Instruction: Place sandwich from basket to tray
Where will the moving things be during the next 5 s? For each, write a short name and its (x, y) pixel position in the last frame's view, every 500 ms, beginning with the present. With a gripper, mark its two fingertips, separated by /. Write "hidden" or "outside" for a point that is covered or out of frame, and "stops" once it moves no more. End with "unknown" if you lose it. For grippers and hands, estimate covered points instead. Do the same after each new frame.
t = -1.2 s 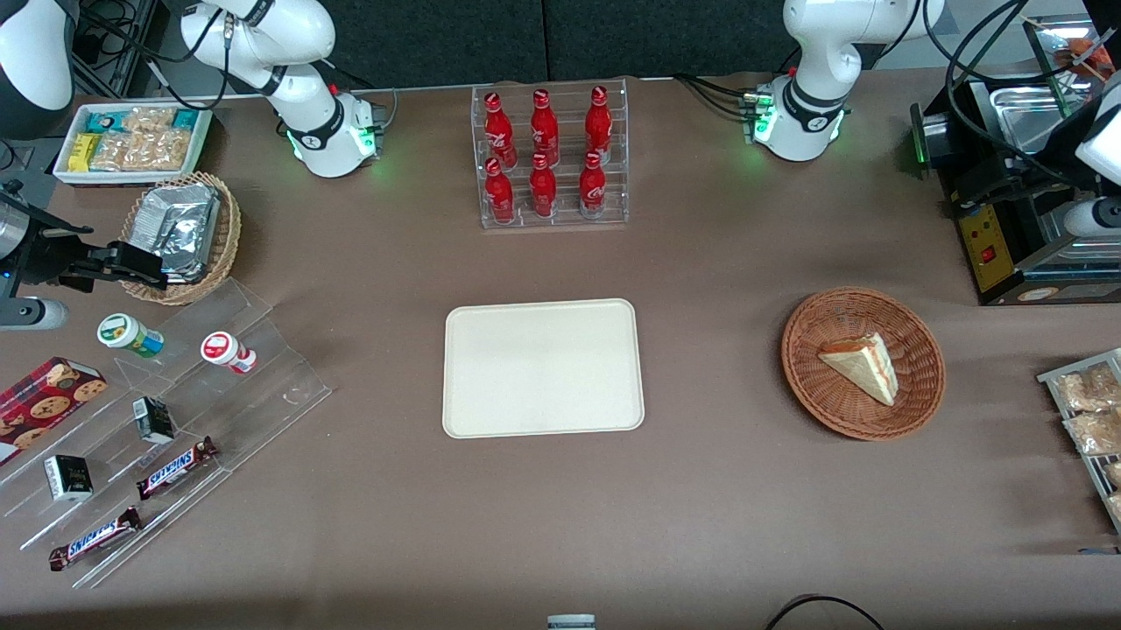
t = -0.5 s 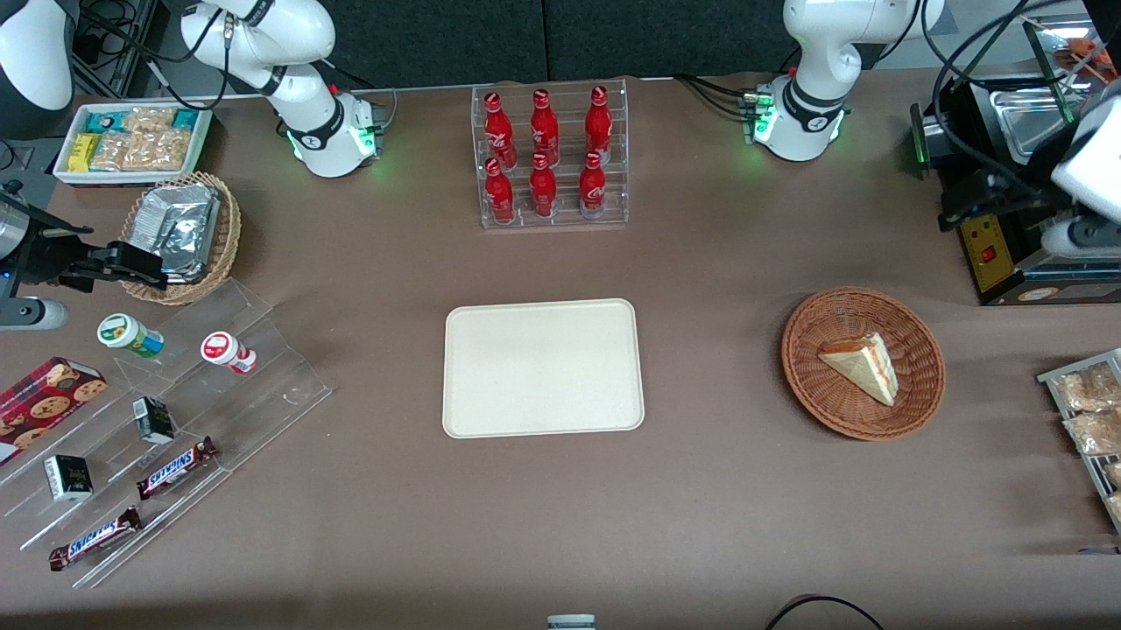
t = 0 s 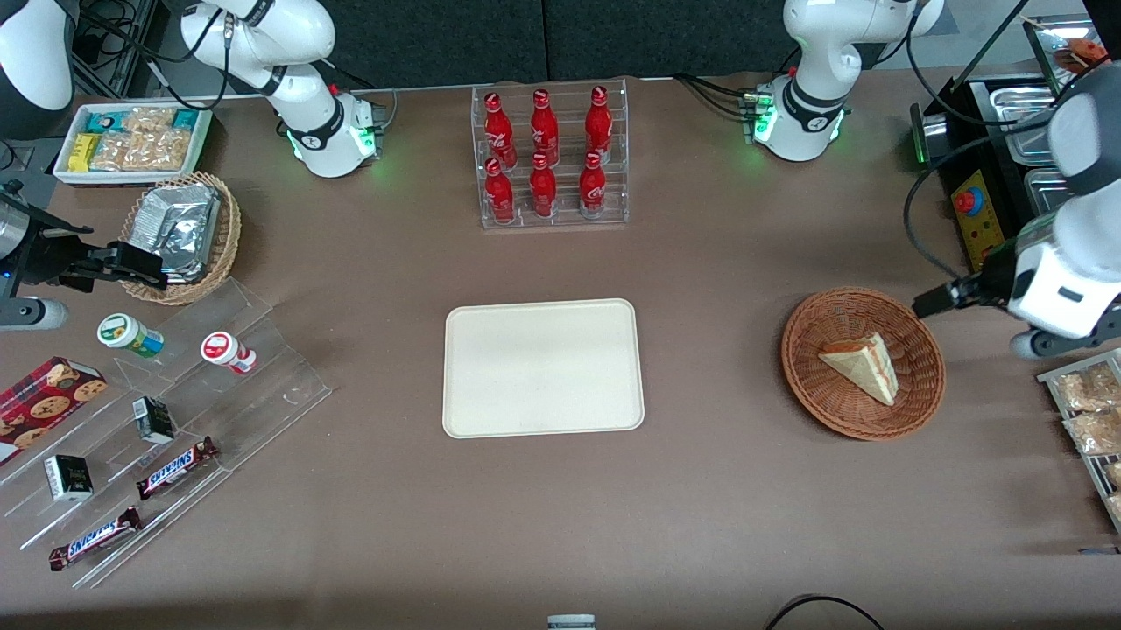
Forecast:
triangular sandwich: (864, 366) (864, 366) (864, 366) (864, 366) (864, 366) (868, 365) (873, 364) (809, 360) (706, 357) (630, 353) (590, 351)
gripper: (919, 313)/(977, 295) (895, 353)/(938, 322) (878, 371)/(911, 336) (865, 366)/(895, 332) (856, 365)/(885, 332) (860, 362)/(872, 346) (873, 355)/(881, 345) (814, 340)/(820, 334) (690, 318)/(698, 315) (617, 320)/(624, 318) (583, 323)/(590, 322)

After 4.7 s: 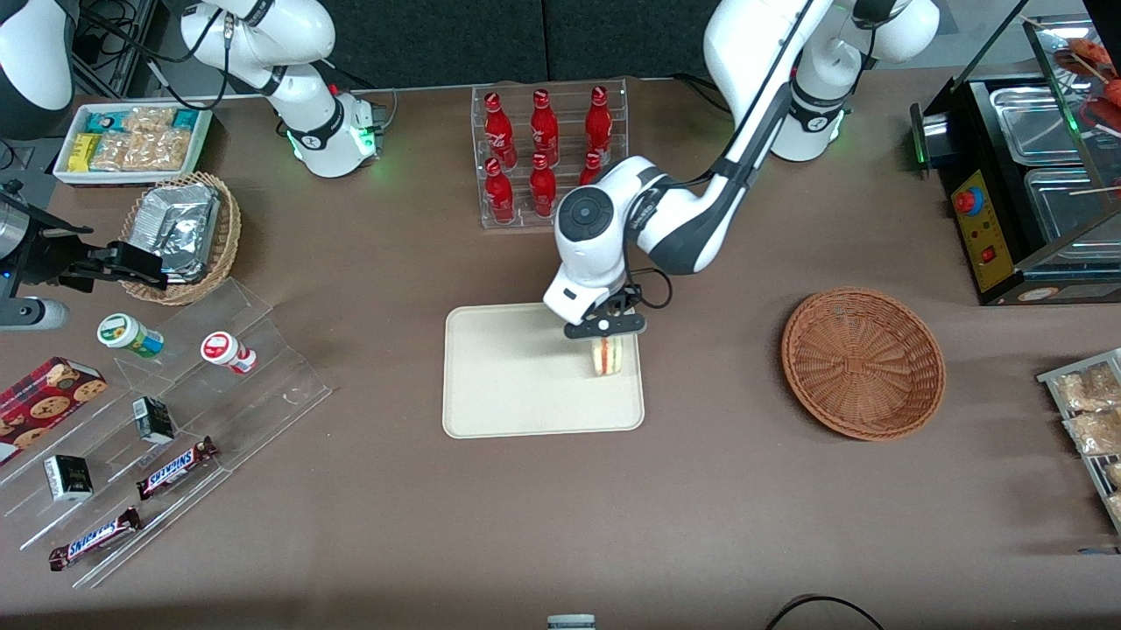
triangular sandwich: (606, 350) (582, 352) (575, 354) stops
gripper: (601, 318)/(609, 317) (576, 327)/(584, 327) (566, 332)/(574, 331) (553, 334)/(587, 330) (540, 329)/(590, 320) (596, 312)/(653, 292) (719, 296)/(782, 270) (856, 280)/(928, 258) (952, 280)/(1023, 258) (960, 268)/(1028, 256) (966, 229)/(1039, 220)

